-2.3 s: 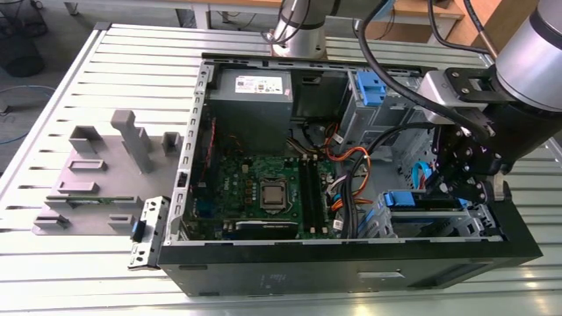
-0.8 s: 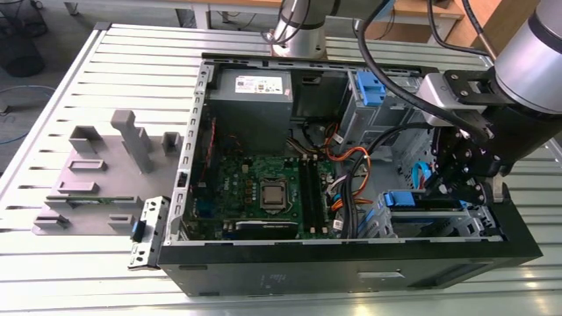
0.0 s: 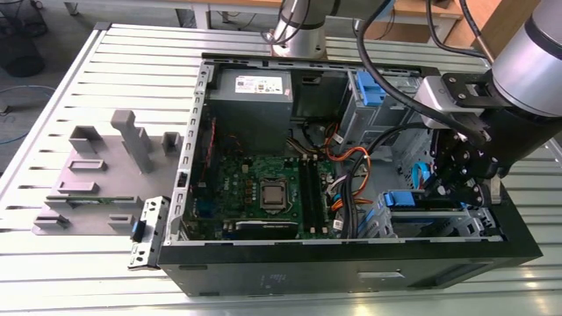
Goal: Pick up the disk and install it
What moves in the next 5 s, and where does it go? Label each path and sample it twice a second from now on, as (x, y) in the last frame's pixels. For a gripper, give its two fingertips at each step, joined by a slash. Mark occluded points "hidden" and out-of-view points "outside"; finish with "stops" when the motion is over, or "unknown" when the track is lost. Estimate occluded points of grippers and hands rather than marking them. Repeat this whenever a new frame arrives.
black SATA power connector: (429, 191) (429, 191) (429, 191) (429, 191) (429, 191) (432, 190) (439, 185) (440, 184) (442, 184) (446, 184) (447, 184)
gripper: (432, 188)/(434, 193) (432, 189)/(433, 193) (431, 189)/(433, 193) (431, 189)/(433, 194) (431, 187)/(434, 196) (435, 182)/(438, 191) (440, 177)/(444, 186) (440, 177)/(444, 186) (443, 177)/(446, 186) (448, 177)/(452, 186) (450, 177)/(454, 186)

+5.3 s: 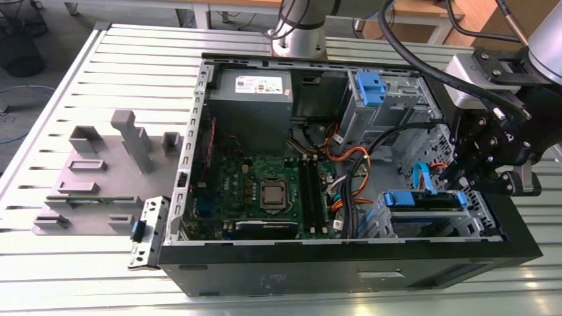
gripper: (450, 177)/(454, 186) (450, 177)/(454, 186) (450, 177)/(454, 186) (449, 172)/(456, 190) (449, 172)/(456, 190) (447, 169)/(454, 187) (446, 166)/(453, 184) (443, 164)/(450, 181) (443, 164)/(451, 181) (446, 164)/(453, 181) (452, 164)/(459, 181)

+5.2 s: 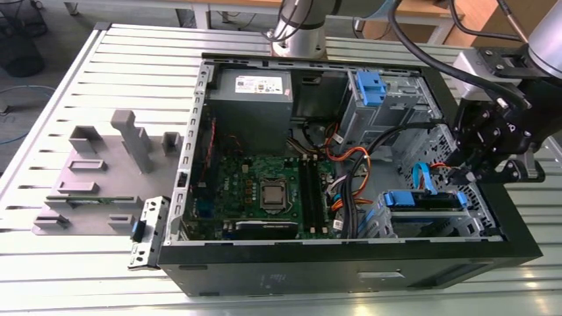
gripper: (454, 164)/(461, 181) (455, 165)/(463, 182) (455, 166)/(463, 183) (455, 166)/(463, 183) (457, 170)/(461, 180) (458, 173)/(460, 177) (458, 173)/(460, 177) (455, 173)/(456, 177) (450, 173)/(452, 177) (450, 175)/(452, 179) (450, 178)/(452, 182)

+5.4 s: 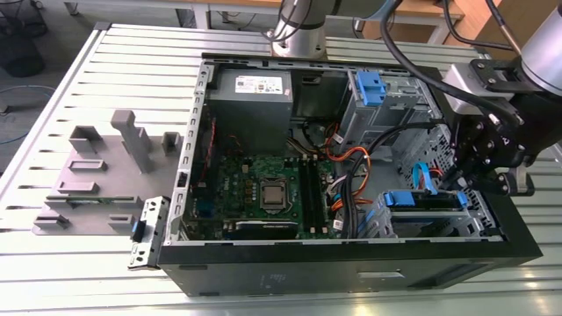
gripper: (451, 181)/(453, 185) (453, 185)/(454, 189) (454, 188)/(456, 192) (453, 190)/(455, 194) (452, 191)/(454, 195) (452, 191)/(453, 195) (451, 191)/(453, 195) (451, 191)/(453, 195) (451, 191)/(453, 196) (449, 187)/(455, 200) (449, 187)/(454, 200)

